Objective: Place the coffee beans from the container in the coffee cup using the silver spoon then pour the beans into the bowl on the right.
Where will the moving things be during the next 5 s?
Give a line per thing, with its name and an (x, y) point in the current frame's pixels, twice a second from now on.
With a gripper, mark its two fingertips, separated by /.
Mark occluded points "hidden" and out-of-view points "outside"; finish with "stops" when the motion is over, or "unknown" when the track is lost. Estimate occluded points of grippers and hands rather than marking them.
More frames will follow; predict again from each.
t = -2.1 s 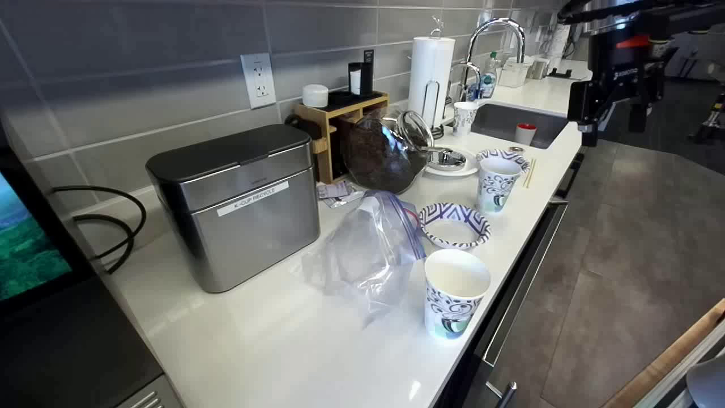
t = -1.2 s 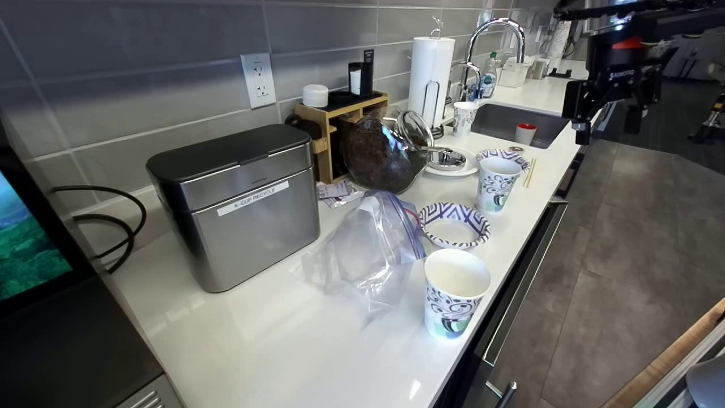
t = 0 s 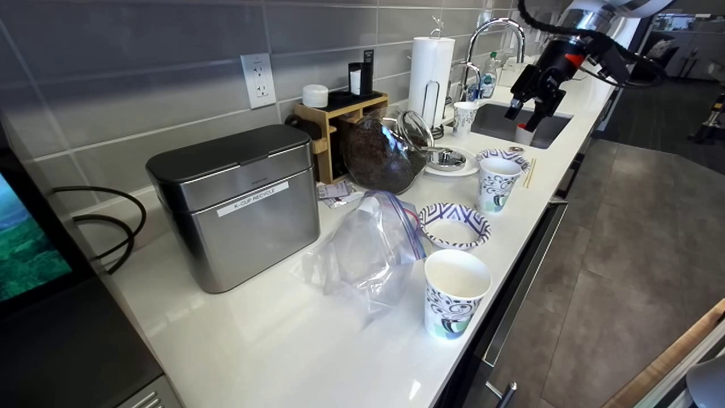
gripper: (527, 131)/(509, 120) (517, 133)/(500, 122) (496, 142)/(484, 129) (474, 144)/(468, 130) (449, 149)/(445, 133) (437, 155)/(434, 139) (435, 158)/(432, 146) (435, 159)/(433, 150) (436, 156)/(436, 155) (438, 152)/(438, 151) (438, 142)/(437, 141)

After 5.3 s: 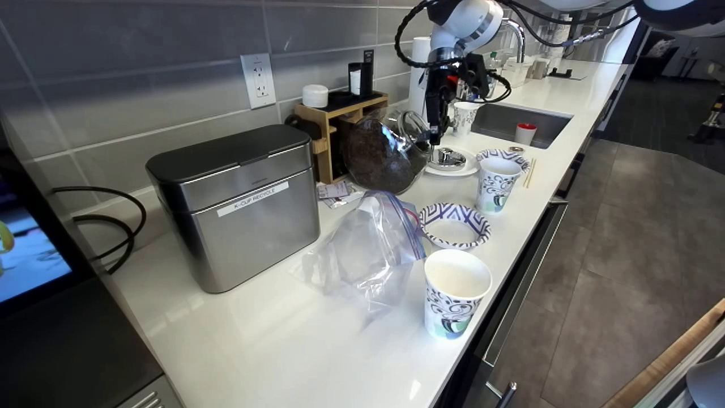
silver spoon: (415, 141) (410, 144) (409, 145) (405, 144) (403, 143) (406, 140) (409, 136) (429, 131) (449, 125) (478, 127) (503, 131)
gripper: (435, 145)/(434, 144) (431, 150)/(430, 149) (430, 150)/(429, 149) (426, 149)/(425, 148) (421, 145)/(420, 144) (420, 141)/(419, 140) (427, 138)/(427, 137) (443, 134)/(442, 133) (476, 128)/(476, 127) (510, 129)/(510, 128) (540, 132)/(540, 131)

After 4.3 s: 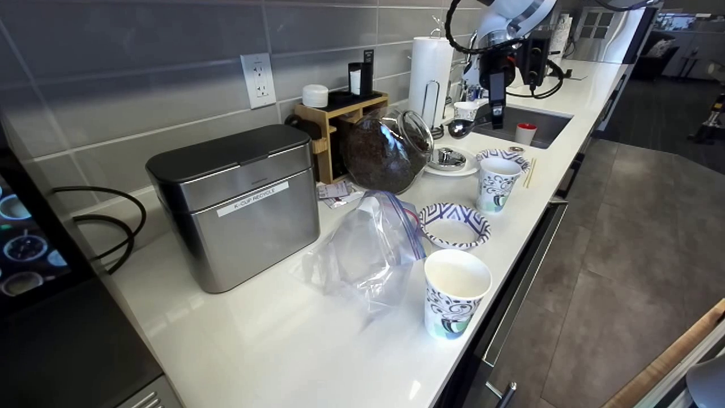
silver spoon: (469, 126) (494, 130) (513, 135) (510, 141) (514, 142) (515, 140) (516, 138) (516, 137) (513, 135) (510, 132) (507, 132)
gripper: (498, 128)/(498, 127) (533, 130)/(533, 129) (545, 135)/(546, 135) (539, 144)/(539, 144) (543, 144)/(543, 144) (544, 143)/(544, 143) (548, 142)/(549, 143) (546, 139)/(546, 140) (545, 136)/(545, 137) (542, 131)/(542, 132) (539, 130)/(539, 131)

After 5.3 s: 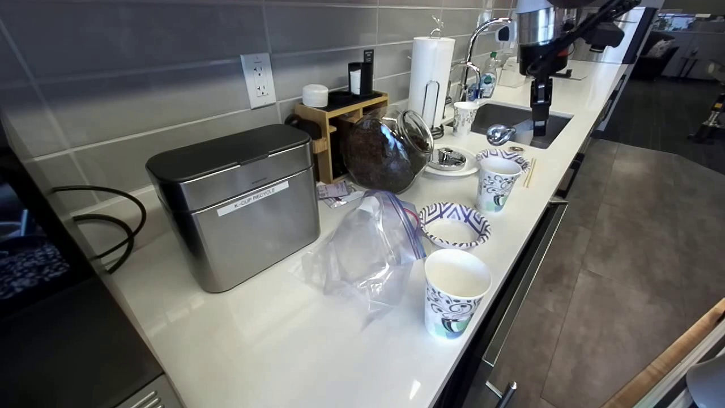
silver spoon: (507, 133) (494, 123) (468, 121) (451, 123) (438, 128) (424, 130) (413, 134) (411, 139) stops
gripper: (539, 135)/(539, 135) (519, 135)/(519, 135) (489, 134)/(489, 134) (473, 135)/(473, 134) (458, 138)/(458, 137) (441, 140)/(441, 139) (431, 145)/(430, 144) (431, 148)/(430, 147) stops

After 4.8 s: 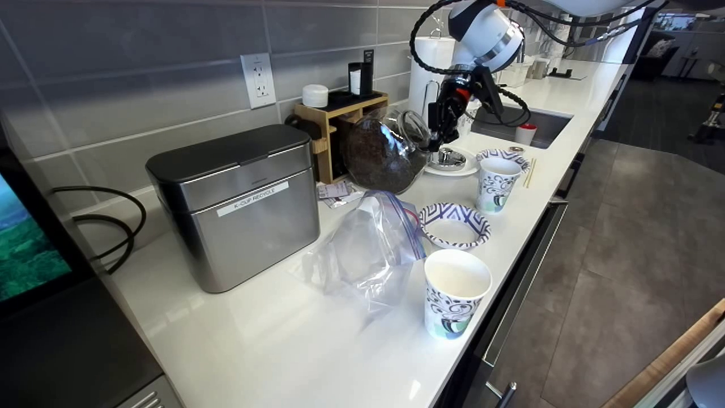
gripper: (432, 152)/(432, 151) (432, 153)/(431, 151) (438, 160)/(427, 147) (457, 161)/(438, 142) (473, 152)/(454, 138) (492, 141)/(478, 134) (495, 145)/(486, 143) (504, 150)/(499, 152) (503, 157)/(497, 163) (499, 165)/(495, 170) (498, 167)/(498, 168)

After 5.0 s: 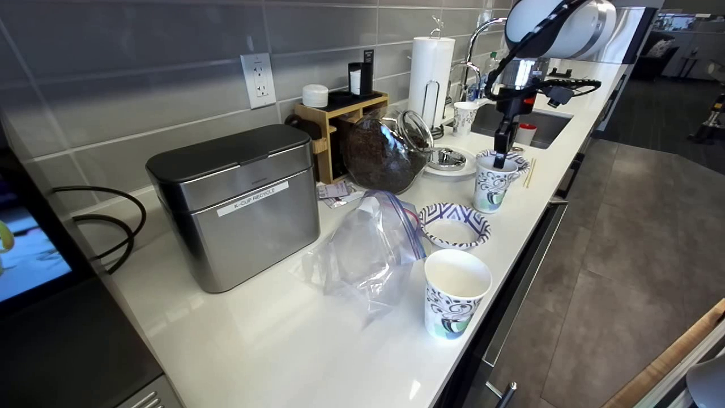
patterned paper coffee cup: (493, 182) (493, 178) (493, 161) (505, 134) (526, 116) (529, 115) (534, 99) (540, 83) (542, 74) (542, 72) (542, 66)
gripper: (498, 167)/(498, 168) (498, 166)/(498, 167) (498, 145)/(498, 145) (510, 115)/(510, 116) (533, 98)/(533, 99) (537, 96)/(537, 97) (547, 78)/(546, 79) (548, 66)/(548, 67) (552, 60)/(551, 61) (553, 58)/(552, 60) (554, 49)/(553, 51)

